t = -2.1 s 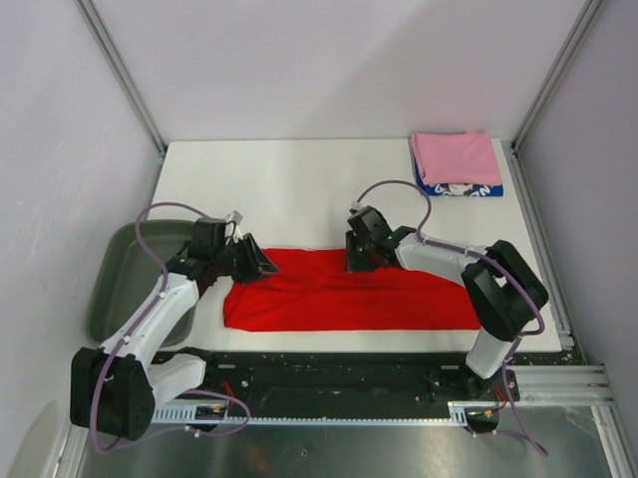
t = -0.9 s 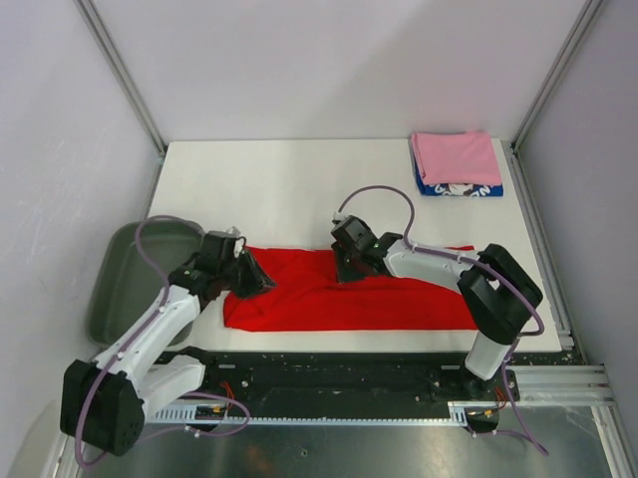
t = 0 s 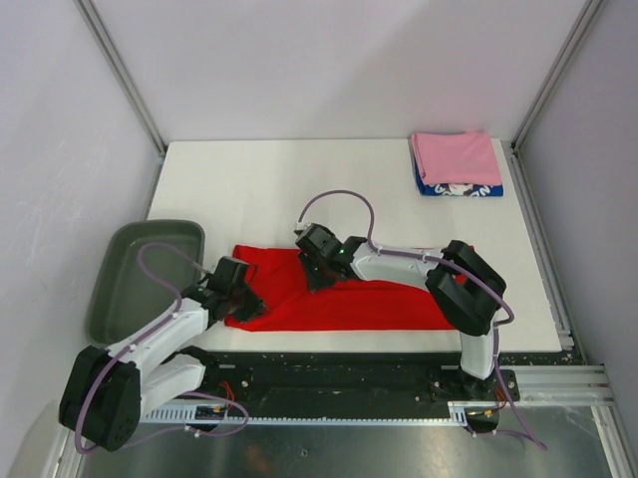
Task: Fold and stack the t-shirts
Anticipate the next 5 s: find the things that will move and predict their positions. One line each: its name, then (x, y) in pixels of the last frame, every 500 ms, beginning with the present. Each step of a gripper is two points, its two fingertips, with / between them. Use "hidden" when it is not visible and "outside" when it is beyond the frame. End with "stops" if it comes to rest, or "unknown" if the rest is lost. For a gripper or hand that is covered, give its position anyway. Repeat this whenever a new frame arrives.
red t-shirt with teddy bear print: (355, 289) (355, 289) (355, 289) (355, 289) (356, 288) (358, 284) (356, 267) (347, 247) (340, 240) stops
robot's left gripper: (263, 311)/(266, 308) (258, 308)/(263, 303) (257, 323)/(266, 309) (250, 327)/(260, 310) (250, 319)/(260, 303) (251, 305)/(260, 292) (252, 234)/(263, 226) (267, 172)/(281, 165) (249, 172)/(263, 163) (299, 264)/(312, 259) (313, 304)/(326, 300)
robot's right gripper: (310, 288)/(313, 287) (310, 287)/(314, 286) (313, 264)/(316, 263) (322, 268)/(326, 267) (332, 267)/(336, 266) (346, 258)/(349, 257) (364, 244)/(367, 244) (379, 243)/(383, 243) (386, 271)/(390, 271) (403, 276)/(407, 277) (389, 300)/(394, 300)

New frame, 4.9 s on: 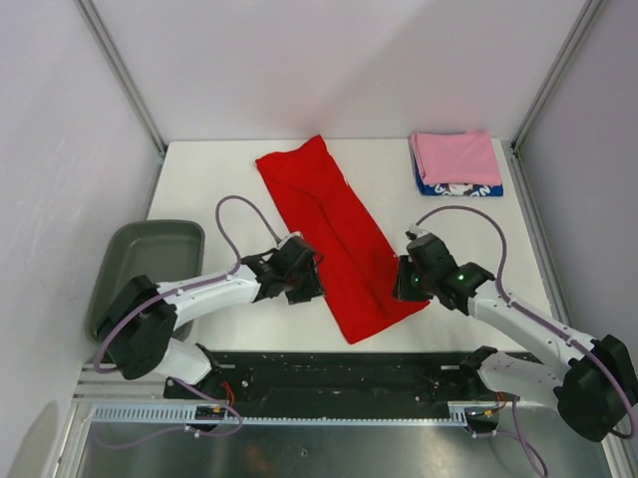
robot's left gripper: (311, 297)/(325, 293) (311, 314)/(325, 310) (313, 315)/(326, 311) (315, 317)/(328, 312) (316, 317)/(329, 312) (316, 317)/(329, 312) (316, 317)/(329, 313) (317, 319)/(330, 315) (328, 334)/(341, 330) (346, 340)/(351, 338) (330, 342)/(330, 342)
robot's right gripper: (393, 294)/(398, 294) (387, 313)/(392, 313) (390, 318)/(391, 318) (387, 322)/(387, 322) (386, 319)/(391, 319) (387, 317)/(394, 317) (389, 316)/(389, 316) (386, 320)/(386, 320) (386, 322)/(386, 322) (386, 322)/(386, 322) (365, 335)/(365, 335)

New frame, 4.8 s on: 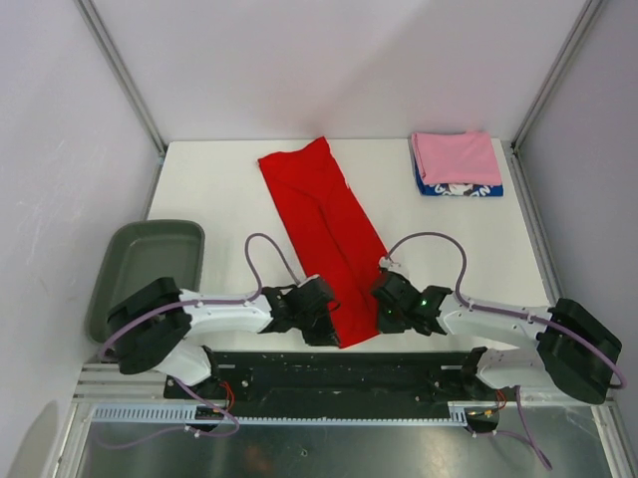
red t-shirt with teddy bear print: (334, 243) (326, 252) (326, 252) (326, 252) (326, 252) (326, 253) (326, 256) (323, 242) (320, 228) (319, 223) (319, 220)
robot's left gripper: (339, 342)/(339, 342) (311, 347)/(311, 347) (308, 350)/(308, 350) (307, 351)/(307, 351) (307, 351)/(307, 351) (307, 351)/(307, 351) (304, 359)/(304, 359) (307, 328)/(307, 328) (293, 261)/(293, 261) (286, 236)/(286, 236) (285, 225)/(285, 225)
robot's right gripper: (377, 328)/(377, 328) (340, 345)/(349, 343) (387, 315)/(398, 316) (393, 327)/(403, 328) (388, 329)/(398, 331) (388, 332)/(392, 333) (387, 344)/(387, 344) (374, 308)/(374, 308) (354, 244)/(354, 244) (349, 216)/(349, 216) (352, 208)/(352, 208)

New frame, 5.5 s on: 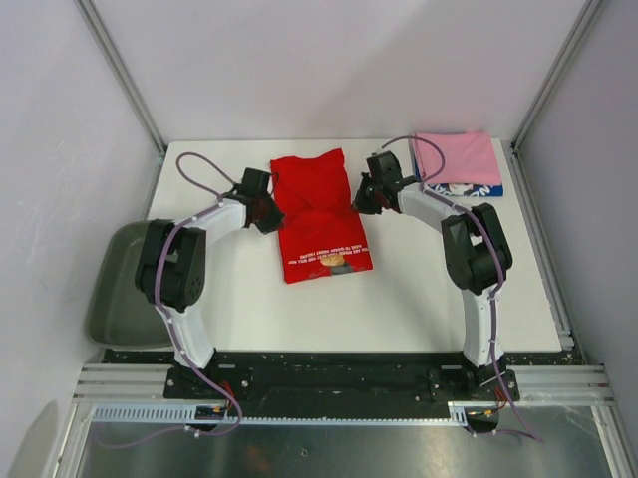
robot's left gripper: (283, 225)/(283, 225) (271, 228)/(285, 218) (293, 221)/(293, 221) (301, 221)/(301, 221) (295, 219)/(295, 219) (291, 217)/(291, 217) (288, 215)/(288, 215) (279, 213)/(279, 213) (274, 209)/(277, 206) (280, 233)/(288, 228) (281, 271)/(285, 269)
robot's right gripper: (352, 209)/(352, 209) (345, 201)/(356, 204) (335, 207)/(338, 208) (324, 212)/(327, 212) (331, 210)/(335, 210) (351, 207)/(355, 208) (353, 212)/(357, 212) (353, 212)/(358, 212) (354, 212)/(362, 213) (368, 237)/(377, 239) (362, 255)/(369, 256)

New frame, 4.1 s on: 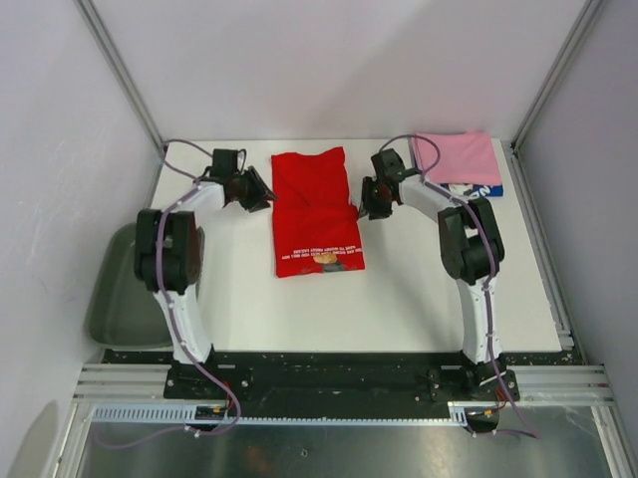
red t-shirt with teddy bear print: (314, 213) (314, 213) (314, 213) (314, 213) (314, 213) (314, 213) (320, 234) (327, 257) (327, 242) (326, 225) (325, 207)
robot's left gripper: (271, 204)/(278, 199) (285, 254)/(291, 251) (281, 273)/(284, 271) (279, 277)/(282, 275) (279, 278)/(285, 274) (282, 275)/(282, 275) (287, 289)/(287, 289) (293, 322)/(293, 322) (293, 317)/(293, 317) (287, 261)/(287, 261) (290, 180)/(290, 180)
robot's right gripper: (360, 216)/(370, 218) (363, 250)/(372, 251) (361, 261)/(369, 263) (360, 266)/(368, 268) (358, 266)/(366, 267) (359, 268)/(359, 268) (367, 285)/(367, 285) (378, 312)/(378, 312) (382, 308)/(382, 308) (379, 249)/(379, 249) (357, 167)/(357, 167)

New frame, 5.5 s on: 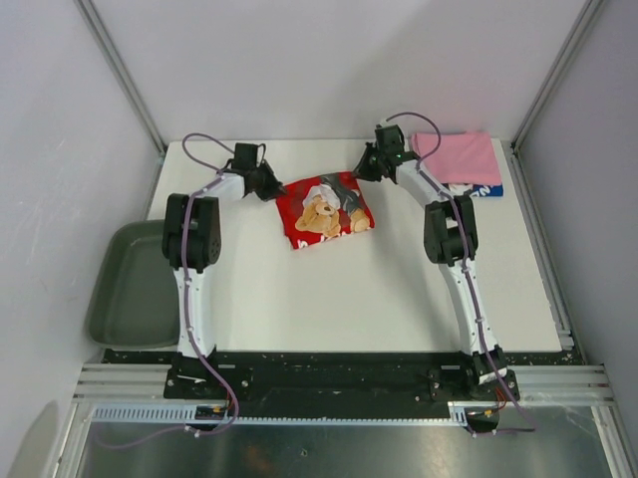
red t-shirt with teddy bear print: (325, 209) (332, 239) (338, 261) (335, 266) (327, 259) stops
robot's left gripper: (286, 192)/(286, 192) (300, 206)/(300, 206) (302, 239)/(302, 239) (286, 237)/(286, 237) (281, 236)/(282, 235) (294, 223)/(294, 223) (320, 263)/(320, 263) (316, 261)/(316, 261) (323, 258)/(323, 258) (323, 265)/(323, 265) (323, 267)/(323, 266)
robot's right gripper: (354, 176)/(354, 176) (368, 210)/(368, 210) (385, 239)/(385, 239) (372, 222)/(372, 222) (368, 207)/(379, 211) (361, 215)/(364, 215) (346, 221)/(348, 222) (351, 216)/(355, 218) (410, 193)/(414, 195) (423, 197)/(428, 199) (426, 195)/(431, 197)

